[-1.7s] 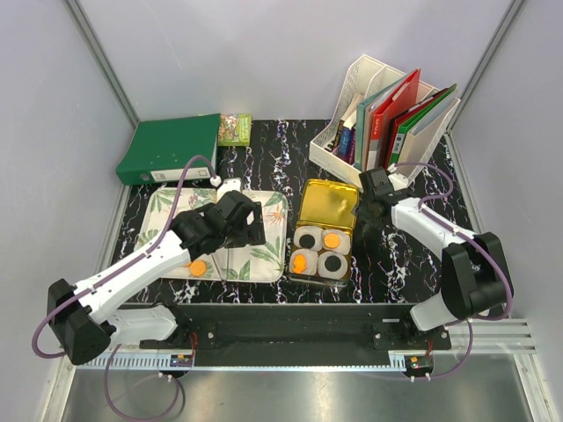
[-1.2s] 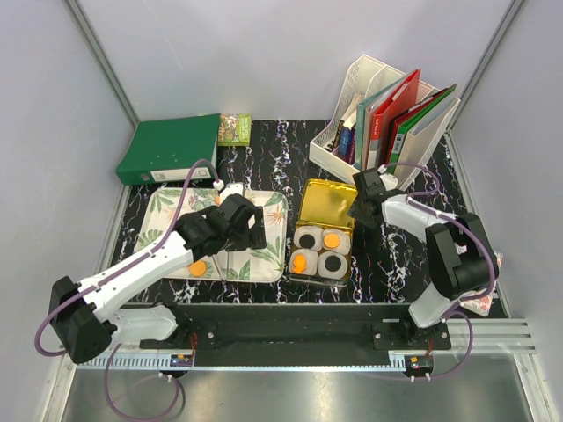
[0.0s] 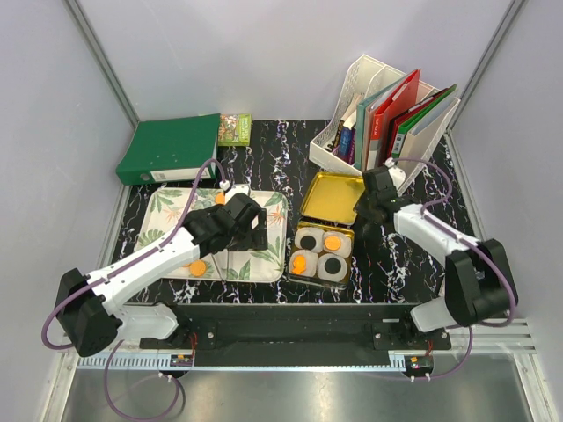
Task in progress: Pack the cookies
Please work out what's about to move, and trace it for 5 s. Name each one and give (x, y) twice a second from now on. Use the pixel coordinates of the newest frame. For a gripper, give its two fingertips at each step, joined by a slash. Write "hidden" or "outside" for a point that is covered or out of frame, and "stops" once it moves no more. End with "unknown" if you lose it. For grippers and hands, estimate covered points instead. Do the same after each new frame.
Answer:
square tin lid with snowman print and gold inside: (333, 198) (332, 181) (318, 179) (309, 184) (299, 185) (297, 186) (303, 193) (319, 212) (330, 209) (340, 206) (352, 188)
robot's left gripper: (232, 243)/(263, 242) (234, 238)/(265, 236) (231, 206)/(261, 199) (222, 182)/(253, 181) (220, 176)/(253, 188) (239, 190)/(268, 212) (241, 190)/(262, 212) (252, 192)/(266, 214) (251, 172)/(275, 196) (259, 189)/(289, 202) (261, 192)/(287, 186)
robot's right gripper: (360, 209)/(360, 209) (360, 192)/(360, 192) (353, 188)/(353, 188) (346, 194)/(346, 194) (335, 195)/(335, 195) (331, 194)/(331, 194) (337, 199)/(337, 199) (355, 215)/(355, 215) (369, 214)/(369, 214) (374, 217)/(374, 217) (391, 199)/(391, 199)

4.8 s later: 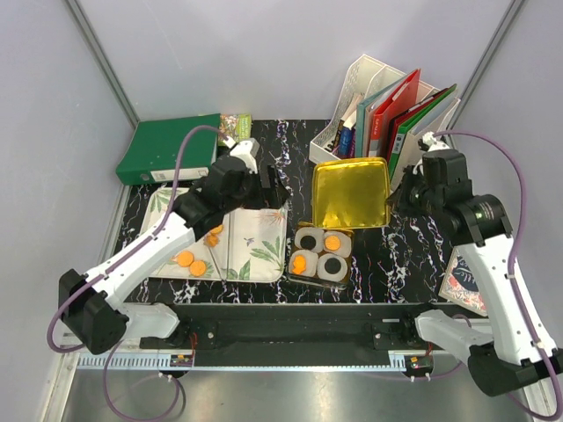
square tin lid with snowman print and gold inside: (351, 193) (353, 176) (335, 178) (330, 194) (326, 195) (321, 195) (316, 194) (313, 196) (309, 197) (305, 199) (287, 180)
robot's left gripper: (261, 193)/(289, 194) (277, 201)/(290, 184) (293, 181)/(293, 161) (296, 178)/(287, 159) (282, 180)/(283, 178) (283, 193)/(291, 191) (287, 190)/(291, 189) (289, 184)/(290, 184) (289, 184)/(290, 184) (291, 184)/(294, 186) (266, 184)/(271, 187)
robot's right gripper: (389, 201)/(389, 201) (389, 186)/(389, 186) (376, 178)/(376, 178) (371, 184)/(371, 184) (369, 182)/(369, 182) (361, 178)/(361, 178) (353, 182)/(353, 182) (352, 181)/(352, 181) (349, 177)/(374, 167) (355, 146)/(380, 158) (354, 156)/(374, 177)

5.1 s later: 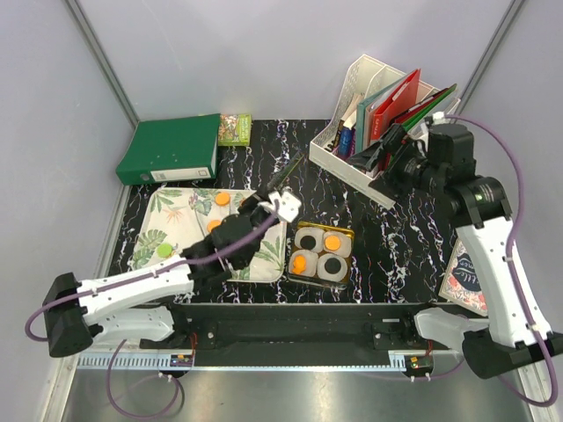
square tin lid with snowman print and gold inside: (283, 176) (282, 197) (294, 204) (302, 207) (305, 212) (310, 206) (325, 192) (347, 198) (351, 202) (354, 188) (353, 184)
robot's left gripper: (267, 185)/(271, 188) (288, 206)/(290, 209) (301, 218)/(302, 220) (311, 222)/(311, 224) (308, 217)/(312, 227) (283, 204)/(302, 220) (257, 207)/(284, 219) (243, 211)/(274, 219) (243, 193)/(280, 199) (241, 181)/(280, 191) (260, 167)/(280, 185)
robot's right gripper: (349, 160)/(369, 182) (335, 193)/(358, 212) (327, 189)/(347, 207) (329, 197)/(334, 202) (330, 199)/(333, 201) (339, 196)/(342, 198) (356, 187)/(359, 189) (373, 198)/(376, 200) (376, 202)/(378, 204) (380, 188)/(383, 190) (379, 183)/(382, 185)

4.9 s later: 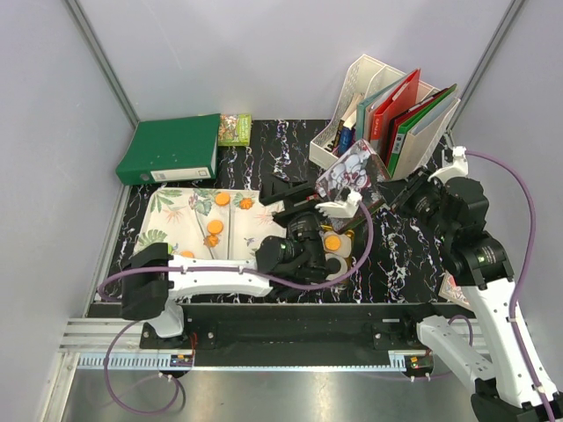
square tin lid with snowman print and gold inside: (353, 185) (353, 178) (356, 169) (354, 173) (345, 173) (341, 174) (336, 182) (339, 184) (336, 202) (316, 237) (312, 249)
robot's left gripper: (265, 171)/(285, 189) (200, 129)/(231, 139) (205, 77)/(239, 78) (243, 179)/(263, 165) (288, 194)/(292, 178) (311, 204)/(314, 189) (315, 198)/(316, 191) (317, 191)/(317, 189) (313, 201)/(313, 199) (294, 230)/(296, 229) (294, 241)/(296, 241)
robot's right gripper: (379, 184)/(382, 186) (379, 179)/(382, 181) (380, 166)/(384, 168) (377, 169)/(381, 171) (369, 171)/(372, 173) (366, 174)/(369, 176) (362, 183)/(365, 185) (363, 186)/(373, 193) (364, 184)/(389, 196) (374, 191)/(402, 203) (373, 195)/(401, 207)

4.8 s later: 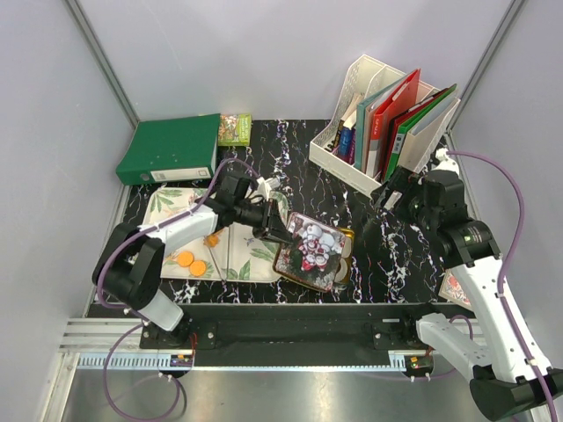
square tin lid with snowman print and gold inside: (310, 251) (318, 244) (323, 246) (323, 248) (322, 251) stops
robot's left gripper: (292, 242)/(293, 241) (302, 231)/(304, 231) (303, 238)/(305, 237) (304, 241)/(305, 240) (302, 244)/(304, 242) (300, 246)/(302, 244) (300, 243)/(303, 240) (298, 244)/(302, 241) (294, 245)/(299, 243) (287, 245)/(293, 243) (279, 241)/(285, 239)
robot's right gripper: (374, 193)/(402, 206) (371, 198)/(399, 210) (368, 200)/(397, 211) (367, 205)/(395, 216) (362, 212)/(390, 222) (350, 227)/(374, 235) (348, 240)/(354, 242) (344, 245)/(348, 248) stops

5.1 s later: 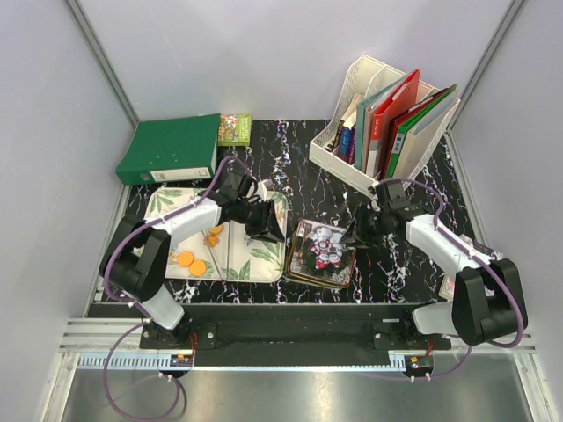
robot's left gripper: (278, 241)/(284, 239) (276, 242)/(282, 241) (278, 242)/(284, 241) (278, 244)/(283, 243) (281, 247)/(286, 246) (280, 249)/(285, 248) (277, 254)/(277, 254) (286, 261)/(286, 261) (285, 262)/(285, 262) (282, 259)/(282, 259) (263, 246)/(267, 246)
robot's right gripper: (341, 242)/(346, 244) (354, 235)/(356, 235) (368, 249)/(368, 249) (362, 255)/(362, 255) (355, 253)/(355, 253) (352, 254)/(352, 254) (352, 254)/(352, 254) (351, 253)/(351, 253) (350, 255)/(350, 255) (356, 255)/(356, 255) (360, 232)/(360, 232)

